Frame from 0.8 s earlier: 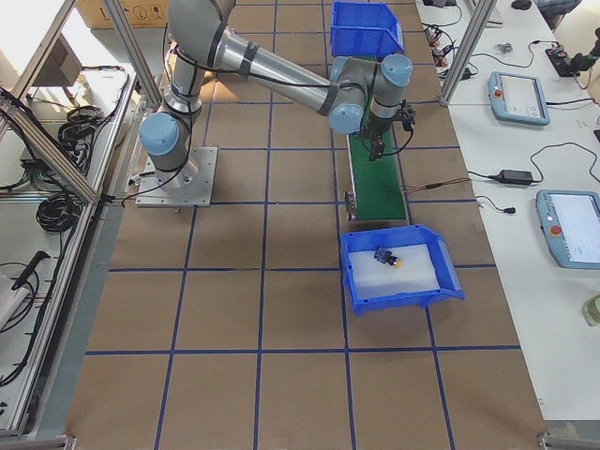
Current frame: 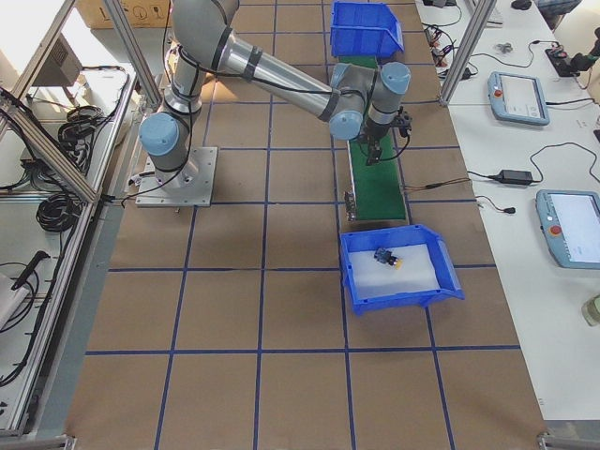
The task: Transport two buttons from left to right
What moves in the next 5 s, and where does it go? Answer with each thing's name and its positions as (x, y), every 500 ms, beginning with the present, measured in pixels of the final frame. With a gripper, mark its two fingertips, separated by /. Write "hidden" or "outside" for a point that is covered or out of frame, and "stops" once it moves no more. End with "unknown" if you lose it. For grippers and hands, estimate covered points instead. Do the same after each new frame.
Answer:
black push button with red cap: hidden hidden (363, 143) (363, 143) (364, 144) (368, 158) (374, 181) (381, 203) (387, 232) (394, 262) (390, 281)
robot's right gripper: (366, 143)/(369, 164) (365, 145)/(368, 165) (366, 141)/(369, 161) (363, 130)/(367, 149) (361, 136)/(364, 154) (359, 143)/(361, 151) (367, 160)/(370, 169) (375, 198)/(379, 208) (381, 237)/(385, 249) (386, 264)/(391, 276) (384, 267)/(392, 286)

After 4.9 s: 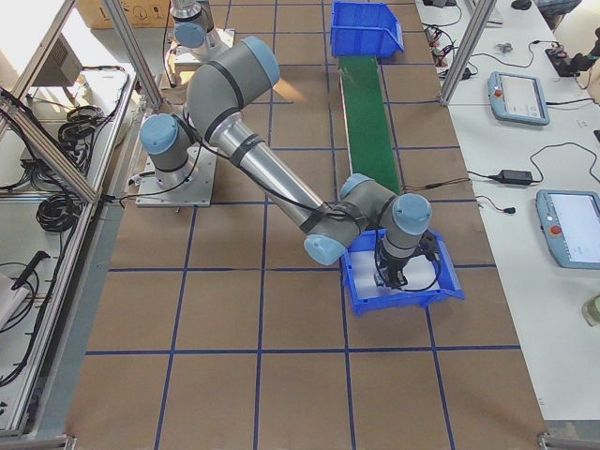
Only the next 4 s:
robot's right gripper: (385, 271)/(390, 284) (385, 254)/(396, 281) (375, 202)/(383, 230) (350, 130)/(356, 154) (349, 77)/(354, 95) (339, 68)/(343, 84) (342, 66)/(341, 83) (337, 62)/(336, 80) (335, 56)/(335, 74)

